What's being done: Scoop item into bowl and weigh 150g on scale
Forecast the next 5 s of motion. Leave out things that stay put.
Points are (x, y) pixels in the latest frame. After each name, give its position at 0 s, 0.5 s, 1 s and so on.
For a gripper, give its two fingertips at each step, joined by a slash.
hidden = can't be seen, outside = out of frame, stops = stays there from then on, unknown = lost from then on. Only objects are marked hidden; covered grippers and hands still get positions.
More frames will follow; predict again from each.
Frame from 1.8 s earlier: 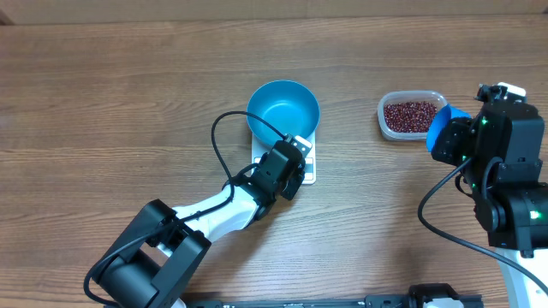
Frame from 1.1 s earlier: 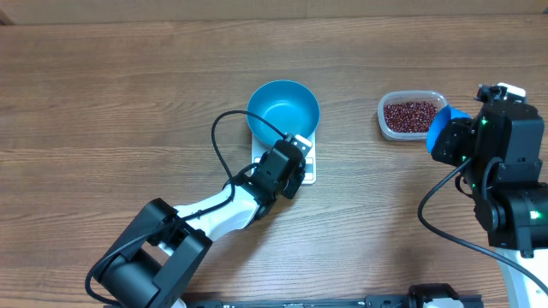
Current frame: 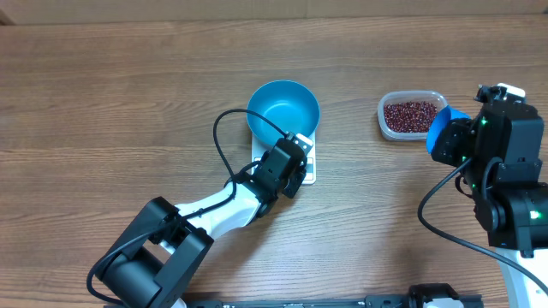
blue measuring scoop: (446, 129) (446, 129) (446, 129) (446, 129) (446, 129) (446, 129) (445, 129) (444, 129) (444, 129) (438, 127) (436, 119)
robot's left gripper: (291, 164)/(291, 164) (289, 167)/(289, 167) (285, 171)/(285, 171) (260, 167)/(296, 190) (238, 165)/(277, 189) (233, 160)/(274, 183) (242, 173)/(274, 193) (233, 175)/(270, 197) stops
robot's right gripper: (455, 125)/(455, 125) (455, 125)/(455, 125) (455, 125)/(455, 125) (455, 125)/(455, 125) (456, 125)/(456, 125) (456, 125)/(456, 125) (454, 124)/(454, 124) (454, 124)/(454, 124) (454, 124)/(454, 124) (452, 124)/(452, 124) (442, 94)/(442, 94)

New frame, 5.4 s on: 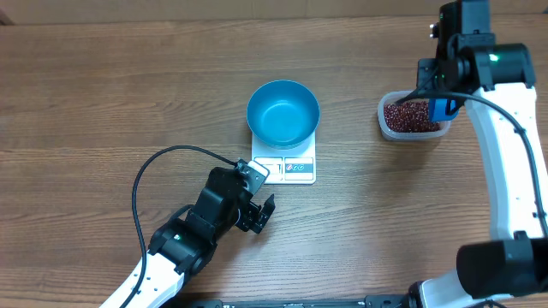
blue measuring scoop: (443, 106) (441, 112) (435, 113) (430, 114) (424, 115) (420, 115) (417, 116) (416, 116) stops
robot's right gripper: (440, 83)/(440, 83) (435, 91)/(435, 91) (429, 93)/(429, 93) (423, 97)/(423, 97) (417, 97)/(417, 96) (411, 101)/(411, 101) (402, 104)/(402, 104) (403, 103)/(403, 103) (401, 105)/(401, 105) (404, 105)/(405, 105) (408, 105)/(408, 105)

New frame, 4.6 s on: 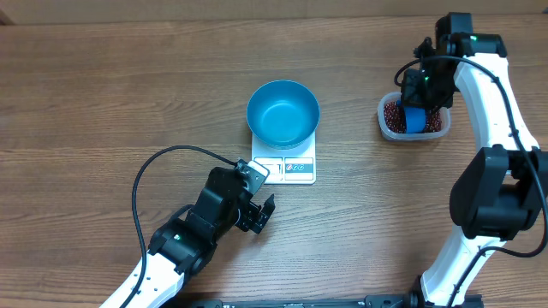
robot's right gripper: (405, 105)/(405, 105) (408, 105)/(408, 105) (414, 108)/(414, 108) (413, 110)/(413, 110) (421, 113)/(421, 113) (422, 115)/(422, 115) (434, 119)/(434, 119) (437, 117)/(437, 117) (443, 116)/(443, 116) (444, 117)/(444, 117) (445, 109)/(445, 109)

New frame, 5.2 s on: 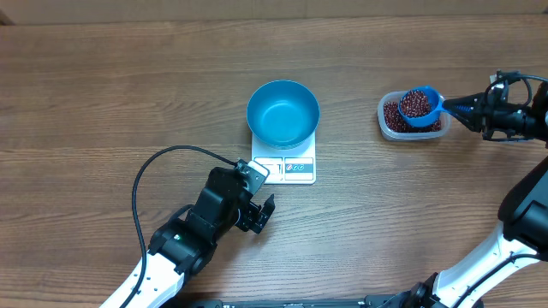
blue measuring scoop: (423, 106) (423, 96) (389, 88) (355, 81) (326, 78) (315, 94) (303, 110) (295, 120) (296, 108) (293, 115) (291, 115)
robot's right gripper: (444, 105)/(444, 105) (446, 96)/(446, 96) (442, 70)/(442, 70) (396, 59)/(396, 59) (340, 75)/(340, 75) (310, 98)/(310, 98) (303, 110)/(303, 110) (302, 109)/(302, 109) (304, 97)/(304, 97) (291, 106)/(291, 106) (290, 106)/(290, 106)

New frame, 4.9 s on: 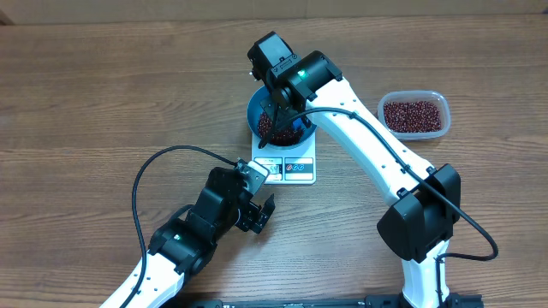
blue measuring scoop: (291, 115) (291, 114) (307, 92) (326, 64) hidden (446, 84) (438, 98) (429, 113) (425, 112) (421, 115) (420, 112)
robot's right gripper: (289, 107)/(289, 107) (291, 105)/(291, 105) (294, 97)/(294, 97) (318, 72)/(318, 72) (407, 57)/(407, 57) (449, 67)/(450, 67) (434, 94)/(434, 94) (423, 101)/(423, 101) (421, 100)/(421, 100) (416, 106)/(416, 106) (422, 102)/(423, 102)

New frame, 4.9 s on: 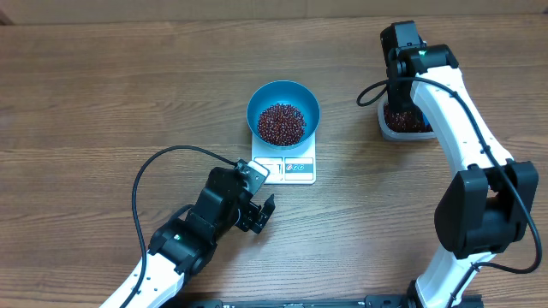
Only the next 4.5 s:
blue measuring scoop: (421, 111) (416, 116) (413, 118) (407, 117) (406, 117) (406, 115) (407, 113) (408, 112) (412, 113) (415, 112)
robot's right gripper: (422, 101)/(422, 101) (416, 110)/(416, 110) (400, 115)/(400, 115) (394, 114)/(394, 114) (398, 110)/(398, 110) (409, 104)/(409, 104) (407, 103)/(407, 103) (410, 103)/(410, 103) (424, 106)/(424, 106) (428, 105)/(428, 105)

